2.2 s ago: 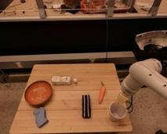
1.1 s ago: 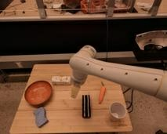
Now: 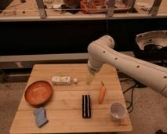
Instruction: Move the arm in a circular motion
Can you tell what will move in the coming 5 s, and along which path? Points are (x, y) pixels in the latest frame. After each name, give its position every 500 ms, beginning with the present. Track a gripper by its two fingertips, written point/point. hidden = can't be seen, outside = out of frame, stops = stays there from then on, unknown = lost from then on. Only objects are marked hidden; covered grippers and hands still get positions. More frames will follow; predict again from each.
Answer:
robot's right gripper: (88, 84)/(92, 68) (107, 93)/(113, 77) (117, 106)/(124, 89) (104, 105)/(110, 86) (83, 100)/(86, 81) (68, 89)/(68, 71) (68, 82)/(68, 65) (83, 83)/(84, 66) (103, 87)/(105, 70) (120, 95)/(124, 79) (125, 101)/(128, 83)

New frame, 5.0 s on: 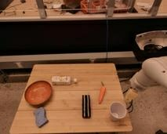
robot's right gripper: (125, 101)/(128, 83) (110, 101)/(113, 83) (88, 102)/(92, 82) (78, 100)/(82, 80) (73, 98)/(78, 79) (67, 98)/(74, 79) (63, 99)/(71, 80) (57, 99)/(65, 80) (62, 94)/(69, 76) (79, 90)/(86, 73) (100, 86)/(107, 72)

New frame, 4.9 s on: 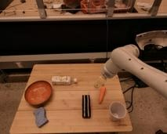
robot's right gripper: (95, 86)/(103, 72) (109, 88)/(117, 73) (106, 92)/(111, 76) (89, 97)/(90, 79) (75, 96)/(73, 79) (79, 83)/(76, 69) (90, 80)/(86, 66) (97, 84)/(95, 70) (103, 90)/(103, 75) (106, 110)/(109, 91) (93, 115)/(95, 94)

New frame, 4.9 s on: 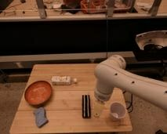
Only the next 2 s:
robot's right gripper: (96, 116)/(99, 95) (81, 103)/(82, 84) (72, 84)/(70, 68) (79, 76)/(79, 62) (96, 84)/(98, 69)

